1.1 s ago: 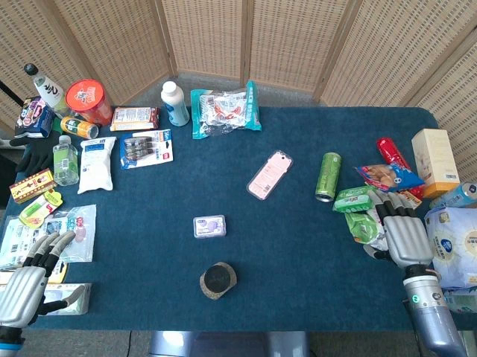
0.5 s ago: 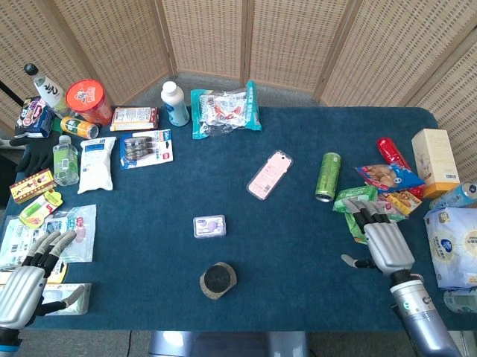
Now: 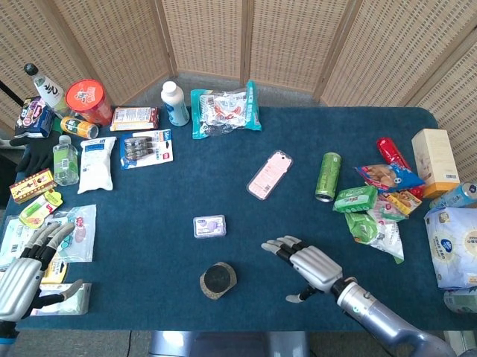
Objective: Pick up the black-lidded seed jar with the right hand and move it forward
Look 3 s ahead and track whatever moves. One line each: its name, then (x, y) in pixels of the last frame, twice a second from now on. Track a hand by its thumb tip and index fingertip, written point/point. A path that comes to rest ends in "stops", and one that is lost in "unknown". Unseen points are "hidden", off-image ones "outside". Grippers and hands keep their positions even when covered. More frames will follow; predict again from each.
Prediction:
black-lidded seed jar: (218, 280) (218, 280) (216, 282) (213, 287) (218, 277) (235, 235) (244, 199)
left robot hand: (81, 281)/(73, 224) (76, 281)/(67, 224) (69, 282)/(58, 226) (62, 283)/(49, 228) (63, 284)/(50, 228) (68, 288)/(56, 232) (70, 292)/(57, 237)
right robot hand: (287, 298)/(262, 245) (262, 301)/(234, 252) (240, 306)/(210, 258) (224, 303)/(195, 256) (226, 290)/(210, 261) (242, 250)/(230, 218) (250, 216)/(243, 181)

